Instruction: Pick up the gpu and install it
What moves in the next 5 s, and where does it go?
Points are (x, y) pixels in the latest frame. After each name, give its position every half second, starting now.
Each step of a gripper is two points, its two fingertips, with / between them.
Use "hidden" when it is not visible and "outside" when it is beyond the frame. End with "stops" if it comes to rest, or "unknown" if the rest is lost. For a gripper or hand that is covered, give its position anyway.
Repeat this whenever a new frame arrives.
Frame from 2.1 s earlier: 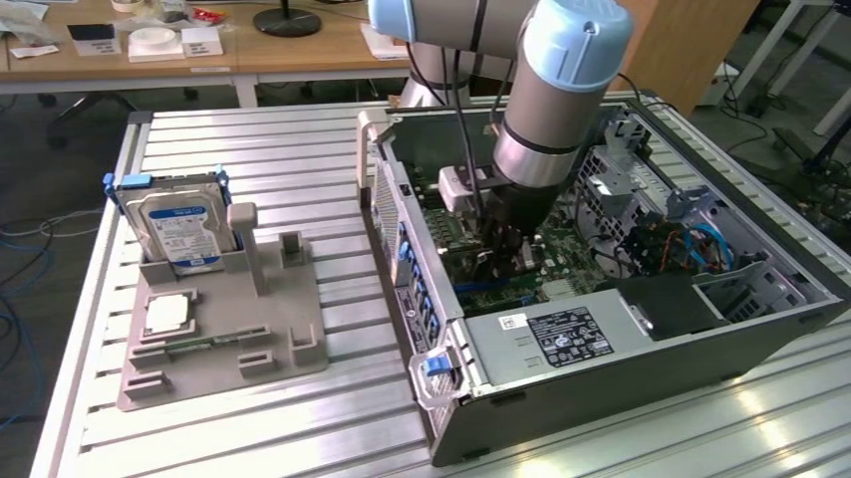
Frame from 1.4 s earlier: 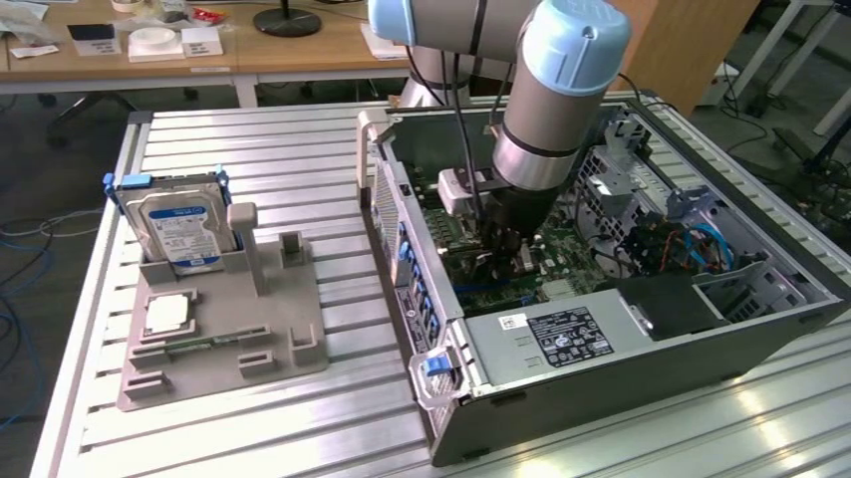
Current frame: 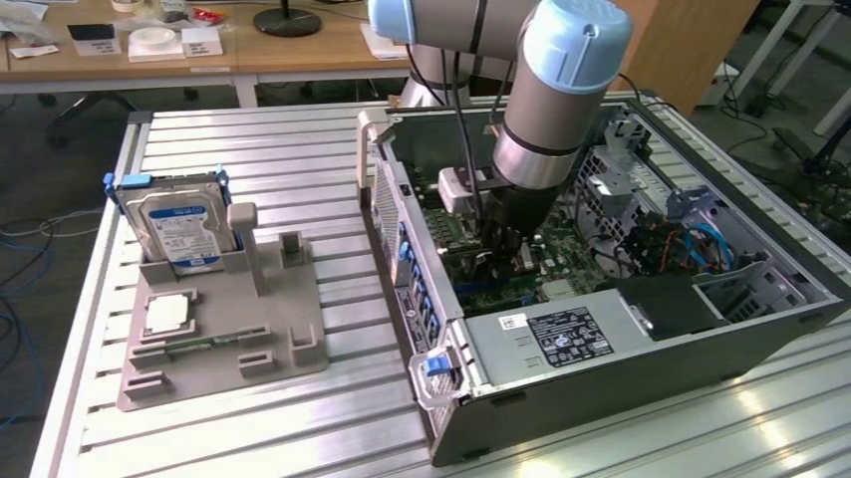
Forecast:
gripper: (484, 270)/(490, 281) (484, 270)/(490, 282) (483, 274)/(488, 285) (483, 274)/(488, 286) (482, 277)/(487, 289) (482, 277)/(487, 289) (482, 277)/(487, 289) (481, 274)/(488, 290) (482, 267)/(491, 287) (485, 258)/(494, 278) (488, 247)/(498, 267)

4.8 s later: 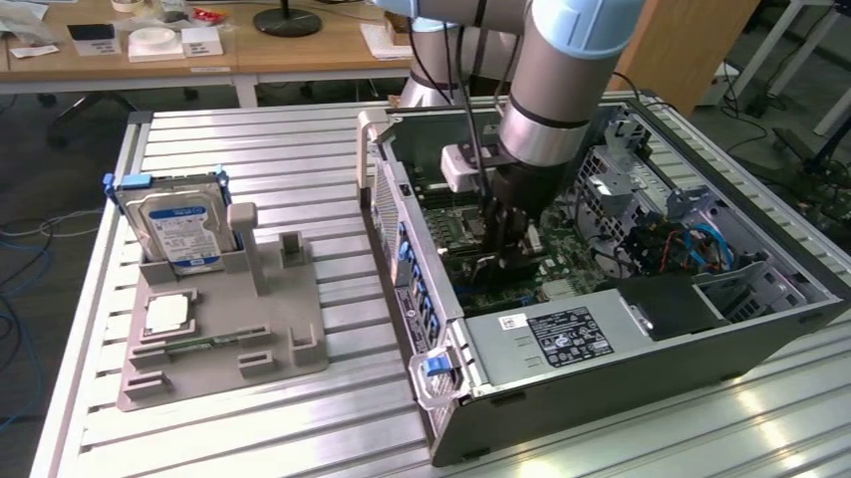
gripper: (487, 252)/(496, 272) (490, 241)/(500, 262) (492, 236)/(502, 256) (494, 241)/(500, 252) (497, 246)/(497, 246) stops

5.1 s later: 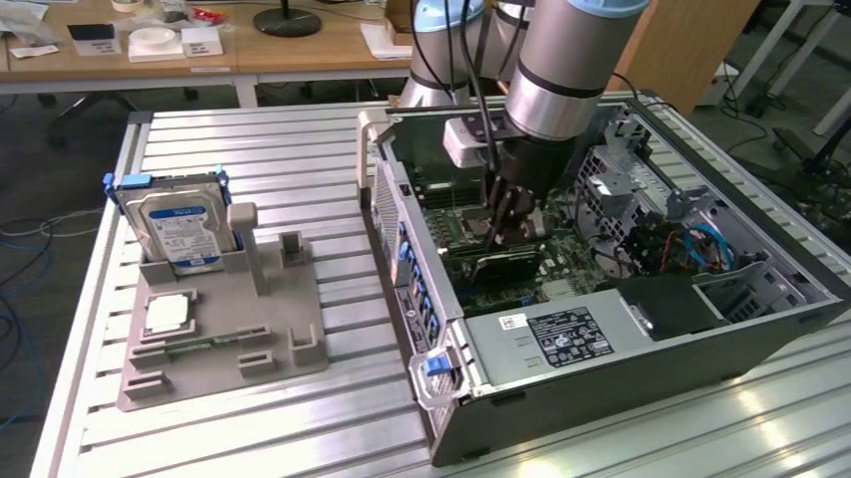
gripper: (491, 249)/(491, 250) (486, 251)/(486, 252) (482, 248)/(483, 248) (480, 249)/(480, 249) (479, 250)/(479, 251) (476, 253)/(476, 253) (475, 255)/(475, 255) (474, 259)/(474, 259) (474, 259)/(474, 259) (476, 252)/(476, 252) (476, 251)/(476, 251)

